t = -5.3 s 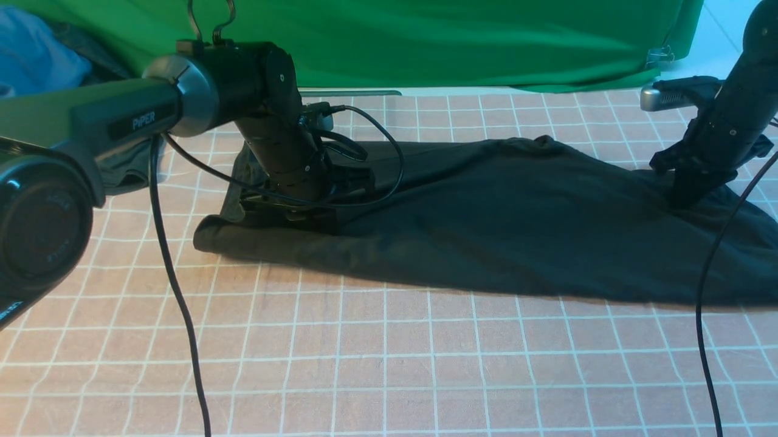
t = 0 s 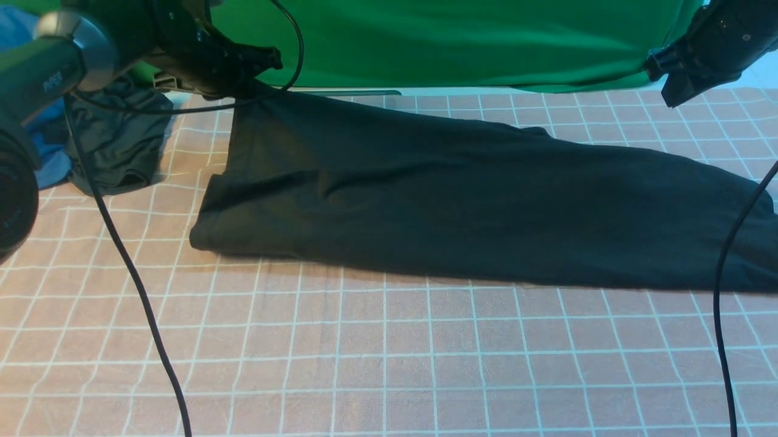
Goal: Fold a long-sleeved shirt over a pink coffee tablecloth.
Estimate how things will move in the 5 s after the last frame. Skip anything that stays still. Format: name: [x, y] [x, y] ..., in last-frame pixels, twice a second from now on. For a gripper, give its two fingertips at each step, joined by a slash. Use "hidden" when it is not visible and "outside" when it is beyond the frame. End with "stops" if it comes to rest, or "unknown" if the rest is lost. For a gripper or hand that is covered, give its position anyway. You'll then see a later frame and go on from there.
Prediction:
dark long-sleeved shirt: [484, 203] [484, 205] [484, 208] [484, 210] [484, 213] [484, 215] [459, 226] [459, 226] [442, 231] stops
robot's left gripper: [248, 89]/[251, 88] [229, 66]/[250, 64] [305, 162]/[306, 162] [232, 230]/[233, 230] [247, 158]/[248, 157] [315, 237]/[316, 237] [276, 251]/[278, 251] [254, 256]/[256, 256] [217, 272]/[218, 271] [194, 243]/[195, 242] [177, 274]/[179, 274]
robot's right gripper: [667, 97]/[671, 96] [666, 105]/[671, 104] [555, 131]/[557, 130] [517, 154]/[519, 153] [577, 140]/[579, 139] [573, 266]/[575, 265] [663, 249]/[666, 249] [681, 244]/[685, 243] [758, 272]/[762, 272] [739, 212]/[743, 212] [688, 202]/[692, 201]

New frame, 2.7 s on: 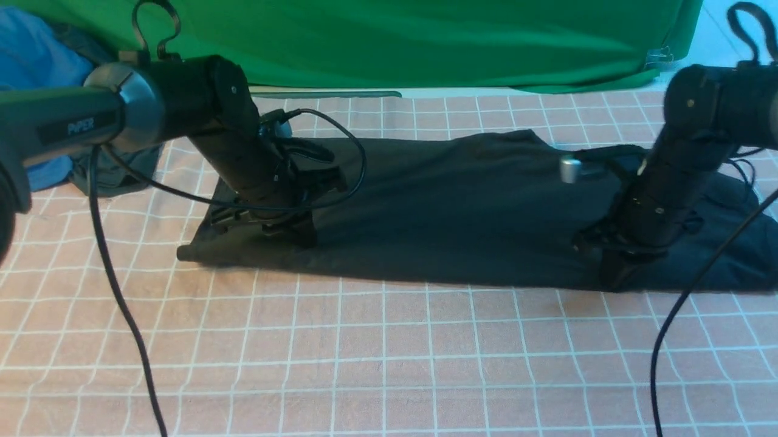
dark long-sleeved shirt: [484, 216] [459, 226] [453, 228] [442, 231] [442, 231] [442, 231] [442, 231] [442, 231] [442, 231] [442, 231] [482, 227]
robot's left gripper: [307, 247]/[308, 246] [270, 221]/[271, 221] [233, 274]/[235, 273] [196, 248]/[198, 248] [198, 282]/[199, 281] [185, 203]/[186, 203] [185, 242]/[186, 242] [123, 226]/[125, 225] [187, 239]/[188, 238] [205, 292]/[207, 291] [203, 286]/[204, 286]
robot's right gripper: [609, 284]/[611, 284] [680, 222]/[683, 221] [725, 271]/[728, 271] [757, 272]/[761, 271] [694, 200]/[698, 199] [688, 202]/[692, 201] [689, 201]/[693, 200] [653, 166]/[656, 166] [734, 190]/outside [686, 250]/[743, 253] [698, 252]/[708, 252]

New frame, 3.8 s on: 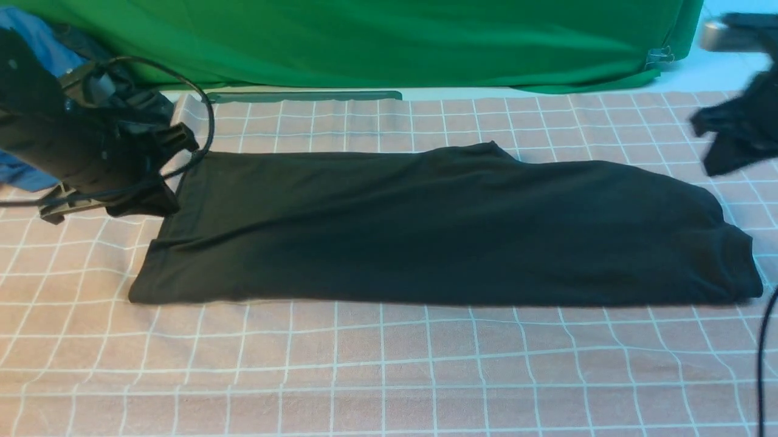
dark long-sleeved shirt: [442, 231] [442, 231] [466, 229] [506, 225] [505, 224] [441, 225] [421, 229] [417, 231] stops
robot's left gripper: [171, 206]/[173, 205] [210, 295]/[211, 295] [203, 286]/[204, 286] [202, 294]/[204, 294] [204, 293]/[205, 292] [210, 292]/[211, 291] [211, 292]/[212, 291] [212, 292]/[213, 291] [218, 284]/[219, 283] [269, 210]/[280, 204] [294, 253]/[332, 239]
robot's right gripper: [707, 167]/[721, 167] [696, 229]/[754, 232] [692, 253]/[721, 254] outside [741, 70]/[754, 71] [442, 88]/[454, 88] [334, 165]/[345, 165] [287, 171]/[315, 177] [339, 154]/[361, 148] [442, 175]/[445, 174] [436, 167]/[439, 165]

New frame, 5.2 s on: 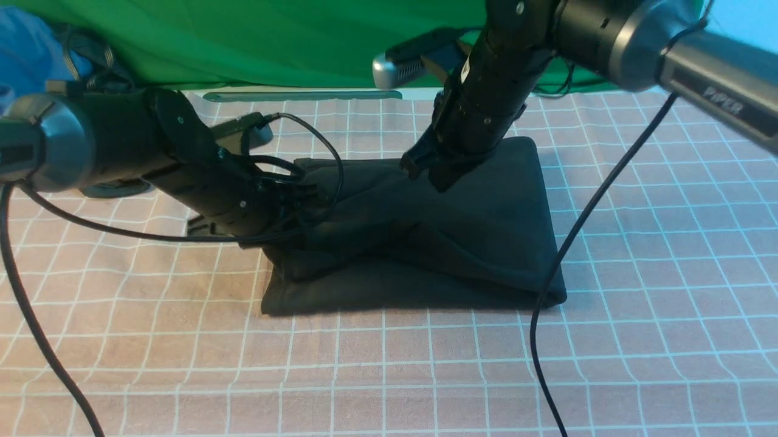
robot's left gripper: [297, 243]/[303, 242] [265, 226]/[267, 225] [250, 231]/[265, 229] [242, 174]/[276, 160] [294, 202]/[324, 190] [278, 193]/[305, 179] [349, 194]/[350, 193] [303, 296]/[304, 295] [327, 244]/[329, 244] [258, 160]/[260, 159] [84, 265]/[86, 264]
robot's right gripper: [434, 181]/[437, 179] [407, 217]/[410, 216] [403, 265]/[406, 263] [392, 268]/[395, 267] [377, 288]/[379, 287] [378, 262]/[380, 261] [484, 199]/[486, 198] [520, 285]/[522, 284] [534, 229]/[537, 228] [660, 15]/[664, 13] outside

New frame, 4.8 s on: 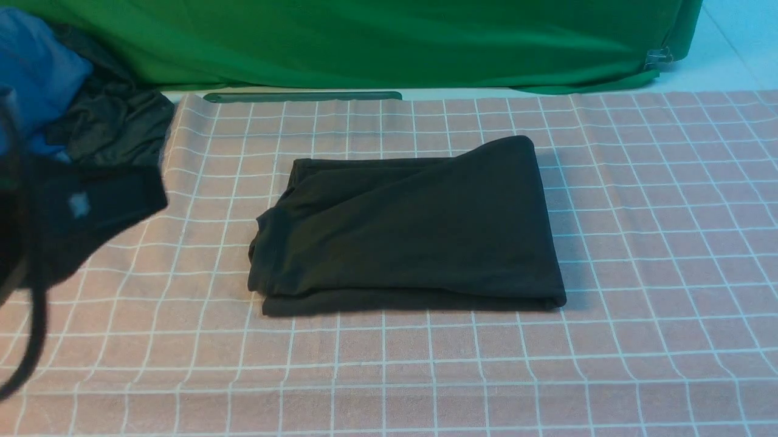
robot's left gripper: [151, 187]/[153, 186] [55, 292]/[56, 292] [38, 278]/[39, 278] [33, 280]/[34, 280] [42, 367]/[44, 366] [39, 375]/[41, 375] stops

